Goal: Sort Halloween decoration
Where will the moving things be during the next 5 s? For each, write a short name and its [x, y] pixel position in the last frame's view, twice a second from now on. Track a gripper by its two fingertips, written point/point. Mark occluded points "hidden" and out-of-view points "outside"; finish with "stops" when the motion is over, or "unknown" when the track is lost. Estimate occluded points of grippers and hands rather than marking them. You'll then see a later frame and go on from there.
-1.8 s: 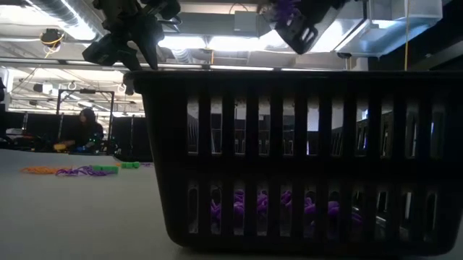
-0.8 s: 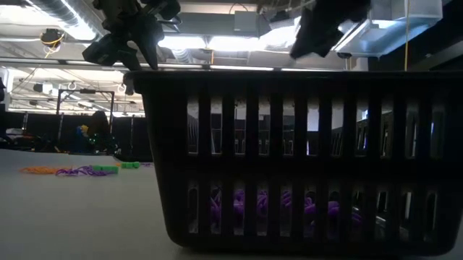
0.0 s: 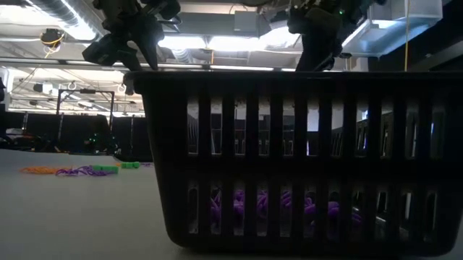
robot's left gripper: [144, 77]/[154, 69] [144, 77]/[154, 69] [144, 77]/[154, 69] [144, 77]/[154, 69] [144, 77]/[154, 69] [144, 77]/[154, 69] [144, 77]/[154, 69] [144, 77]/[154, 69] [144, 77]/[154, 69] [151, 82]/[158, 76] [182, 73]/[184, 68]
robot's right gripper: [292, 80]/[293, 83] [345, 127]/[349, 128] [362, 151]/[367, 151] [357, 173]/[362, 172] [339, 156]/[340, 156] [270, 83]/[271, 84] [245, 87]/[247, 89] [238, 67]/[241, 77] [260, 42]/[262, 51] [312, 91]/[316, 96] [322, 102]/[327, 107]

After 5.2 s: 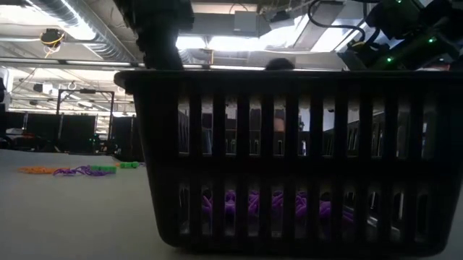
robot's left gripper: [182, 84]/[183, 79] [171, 89]/[170, 84] [181, 90]/[181, 82] [173, 52]/[169, 37] outside [163, 4]/outside [167, 8]/outside [188, 38]/[185, 18] [179, 79]/[178, 67] [178, 89]/[179, 82] [176, 96]/[178, 92]
robot's right gripper: [322, 103]/[327, 107] [319, 95]/[322, 103] [347, 52]/[343, 62] outside outside outside outside [338, 81]/[338, 81] [258, 90]/[259, 90] [248, 111]/[251, 114] [318, 127]/[325, 126]

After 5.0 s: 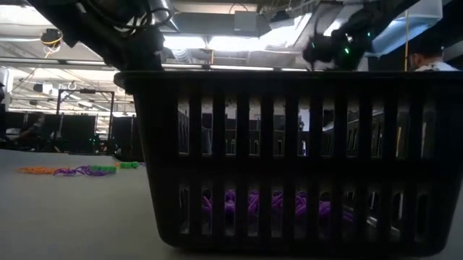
robot's left gripper: [176, 96]/[178, 92] [176, 96]/[178, 92] [179, 92]/[180, 86] [178, 93]/[179, 88] [178, 94]/[179, 89] [176, 96]/[177, 91] [173, 100]/[174, 95] [170, 102]/[172, 97] [171, 102]/[172, 97] [166, 106]/[167, 101] [170, 102]/[172, 97]
robot's right gripper: [318, 127]/[325, 126] [279, 109]/[282, 112] [240, 127]/[241, 128] [237, 153]/[237, 154] [235, 166]/[235, 166] [229, 152]/[229, 152] [232, 132]/[232, 132] [239, 94]/[239, 94] [243, 112]/[241, 114] [296, 123]/[297, 124] [355, 156]/[361, 155]

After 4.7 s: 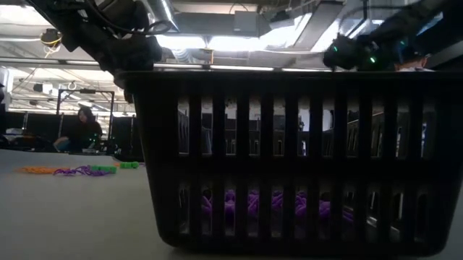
robot's left gripper: [168, 105]/[169, 100] [170, 102]/[172, 97] [170, 102]/[172, 97] [173, 99]/[174, 94] stops
robot's right gripper: [328, 136]/[332, 135] [357, 157]/[364, 157] [360, 153]/[368, 153] [371, 165]/[379, 163] [365, 169]/[369, 168] [350, 159]/[350, 159] [290, 114]/[290, 114] [258, 85]/[258, 85] [273, 108]/[275, 112] [298, 140]/[305, 141] [306, 172]/[314, 172]

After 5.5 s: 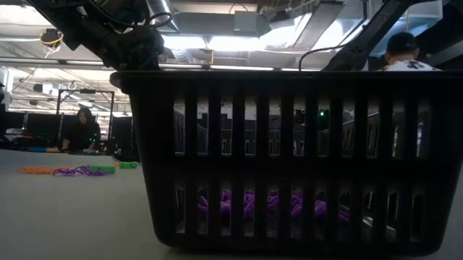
robot's left gripper: [174, 97]/[175, 92] [174, 97]/[175, 92] [174, 97]/[175, 92] [174, 95]/[176, 89] [171, 86]/[171, 78] [169, 85]/[171, 77] [169, 85]/[170, 77] [169, 85]/[170, 77] [169, 86]/[170, 78] [169, 84]/[171, 75] [166, 96]/[168, 85]
robot's right gripper: [308, 162]/[308, 162] [281, 129]/[281, 129] [242, 57]/[242, 57] [261, 72]/[261, 72] [300, 140]/[300, 140] [299, 151]/[307, 151] [308, 171]/[313, 170] [309, 161]/[309, 161] [272, 86]/[272, 86] outside outside/[286, 19]

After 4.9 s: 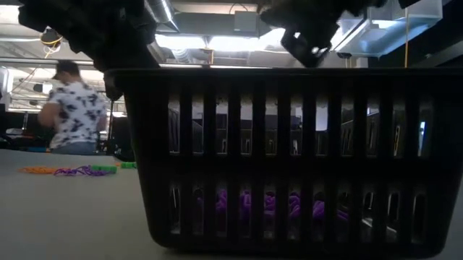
robot's left gripper: [167, 96]/[169, 86] outside outside outside [7, 96]/outside outside outside outside outside outside [11, 127]/outside
robot's right gripper: outside/[267, 11] outside outside outside outside outside outside stops

